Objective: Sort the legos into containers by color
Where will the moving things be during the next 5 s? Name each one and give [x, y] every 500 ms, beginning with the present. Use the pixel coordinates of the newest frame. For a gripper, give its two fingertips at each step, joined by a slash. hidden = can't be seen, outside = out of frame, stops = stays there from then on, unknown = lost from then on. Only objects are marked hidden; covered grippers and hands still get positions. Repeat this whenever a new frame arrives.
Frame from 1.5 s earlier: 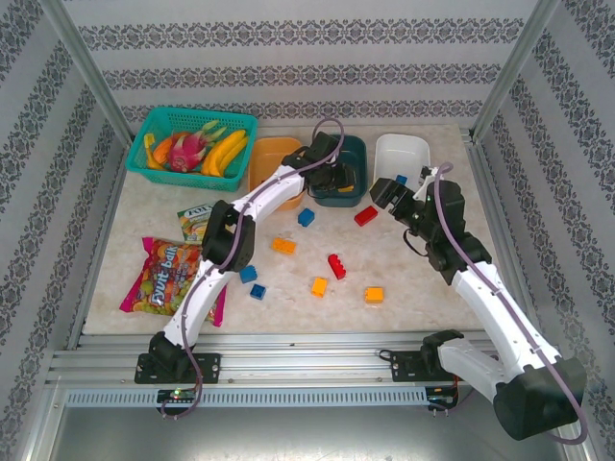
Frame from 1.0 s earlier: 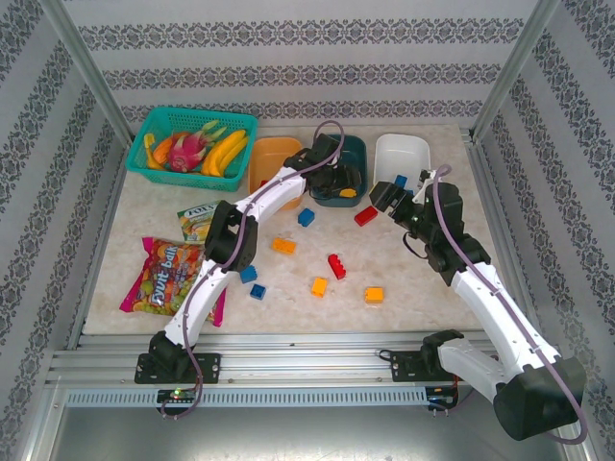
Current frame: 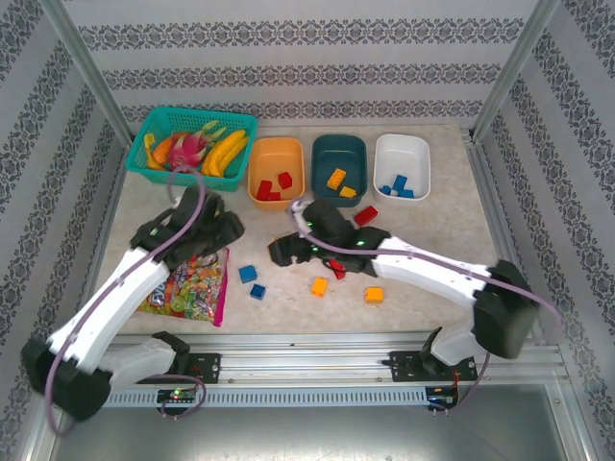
blue lego brick: [248, 274] [248, 274] [247, 275] [260, 266] [326, 221] [391, 175] [389, 164] [387, 167] [386, 173] stops
robot's left gripper: [218, 238]/[238, 227] [169, 285]/[187, 273] [172, 295]/[190, 284] [175, 296]/[193, 286] [225, 259]/[243, 250] [284, 209]/[301, 202] [308, 187]/[325, 180] [311, 184]/[328, 178] [303, 189]/[321, 183] [273, 221]/[294, 214] [267, 248]/[284, 230]
robot's right gripper: [273, 249]/[297, 239] [232, 273]/[260, 265] [236, 279]/[261, 272] [241, 274]/[254, 270] [297, 198]/[312, 198] [386, 169]/[400, 173] [384, 157]/[396, 162] [384, 163]/[398, 169] [383, 152]/[401, 160] [357, 172]/[380, 175] [331, 246]/[352, 243]

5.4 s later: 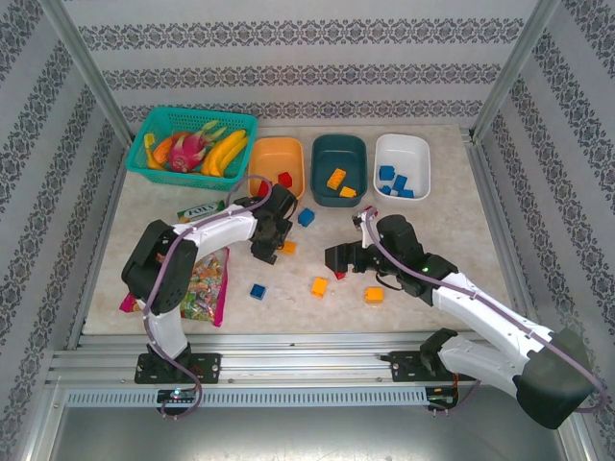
long orange lego brick: [283, 246] [284, 246] [291, 229] [328, 177] [329, 184] [325, 187] stops
robot's left gripper: [273, 256]/[283, 235] [280, 254]/[286, 239] [286, 233]/[291, 225] [325, 170]/[333, 165] [322, 175]/[332, 173] [319, 177]/[328, 177] [319, 177]/[334, 176] [315, 157]/[330, 153] [298, 173]/[317, 167] [252, 247]/[273, 241] [227, 264]/[246, 257]
robot's right gripper: [325, 254]/[346, 248] [325, 253]/[346, 247] [334, 228]/[357, 225] [355, 176]/[377, 185] [356, 177]/[378, 187] [358, 181]/[380, 191] [361, 182]/[382, 193] [362, 184]/[384, 195] [358, 202]/[382, 209] [325, 238]/[351, 233] [283, 268]/[306, 254]

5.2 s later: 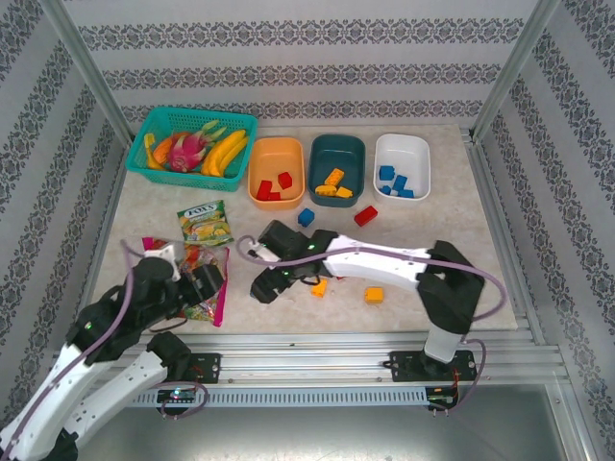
robot's left gripper: [204, 281]/[223, 273] [186, 299]/[203, 289] [186, 299]/[203, 289] [229, 279]/[248, 271] [297, 216]/[315, 210] [337, 186]/[354, 181] [337, 189]/[355, 185] [327, 196]/[345, 192] [304, 207]/[323, 205] [317, 260]/[338, 258] [330, 267]/[348, 264]
robot's right gripper: [261, 291]/[280, 273] [255, 299]/[270, 280] [258, 296]/[264, 287] [283, 233]/[292, 228] [386, 164]/[395, 166] [398, 153]/[406, 157] [395, 158]/[408, 165] [395, 135]/[413, 145] [376, 187]/[400, 194] [349, 258]/[378, 261] [352, 265]/[381, 268]

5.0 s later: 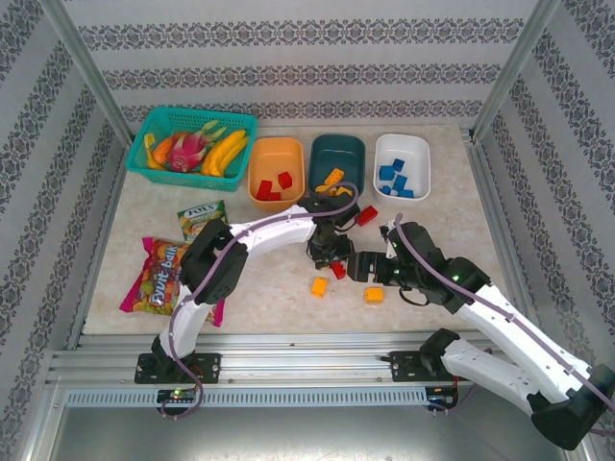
long red lego brick: [336, 266] [336, 265] [308, 218] [290, 172] [291, 163] [291, 165] stops
blue lego brick: hidden hidden [306, 217] [306, 217] [306, 217] [306, 217] [306, 217] hidden [307, 220] [329, 208] [364, 188]
robot's left gripper: [330, 267]/[348, 264] [334, 266]/[341, 265] [315, 226]/[322, 224] [284, 159]/[291, 157] [285, 167]/[291, 164] [286, 168]/[298, 161] [270, 151]/[286, 141] [238, 228]/[255, 218] [229, 231]/[246, 221] [230, 231]/[247, 221] [265, 226]/[283, 219]
robot's right gripper: [351, 265]/[381, 268] [352, 266]/[382, 269] [341, 250]/[369, 252] [312, 190]/[336, 196] [314, 183]/[337, 190] [315, 188]/[339, 195] [302, 211]/[331, 213] [293, 223]/[322, 228] [296, 214]/[319, 219] [307, 217]/[316, 219] [344, 183]/[354, 186]

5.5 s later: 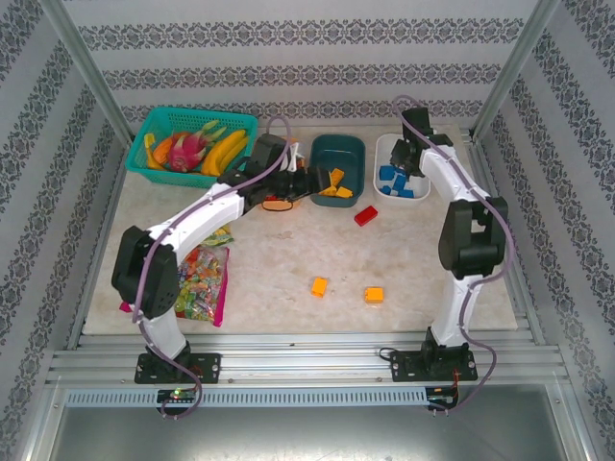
robot's left gripper: [314, 190]/[330, 184] [343, 173]/[359, 168] [345, 175]/[361, 170] [350, 200]/[369, 200] [349, 211]/[369, 216] [352, 211]/[372, 220] [361, 217]/[368, 221] [364, 212]/[373, 216] [309, 158]/[319, 158] [279, 165]/[287, 164] [272, 161]/[280, 160]
robot's right gripper: [401, 161]/[410, 165] [410, 164]/[418, 168] [407, 165]/[420, 171] [399, 152]/[420, 164] [384, 219]/[406, 233] [394, 235]/[416, 250] [395, 239]/[417, 254] [393, 226]/[414, 240] [356, 202]/[376, 211] [324, 177]/[342, 185] [318, 163]/[335, 174]

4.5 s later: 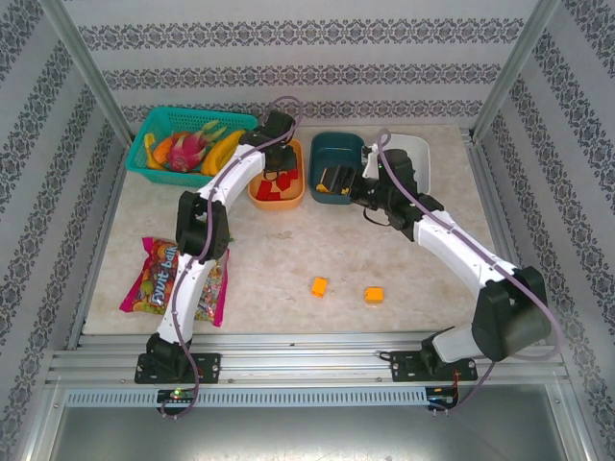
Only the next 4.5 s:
square orange lego brick: [374, 295] [374, 295] [374, 295] [374, 295] [374, 295] [374, 295] [373, 291] [360, 255] [332, 177] [332, 155]
robot's left gripper: [279, 164]/[287, 163] [272, 162]/[280, 160] [272, 170]/[283, 168] [271, 157]/[286, 153] [300, 207]/[318, 207] [282, 255]/[304, 258] [281, 255]/[303, 258] [286, 241]/[310, 241] [278, 203]/[299, 195] [285, 181]/[305, 171]
robot's right gripper: [324, 177]/[343, 186] [318, 163]/[335, 174] [319, 166]/[338, 176] [341, 201]/[365, 209] [365, 272]/[397, 283] [360, 299]/[389, 305] [366, 298]/[384, 300] [352, 256]/[366, 257] [325, 173]/[337, 176] [327, 153]/[337, 158]

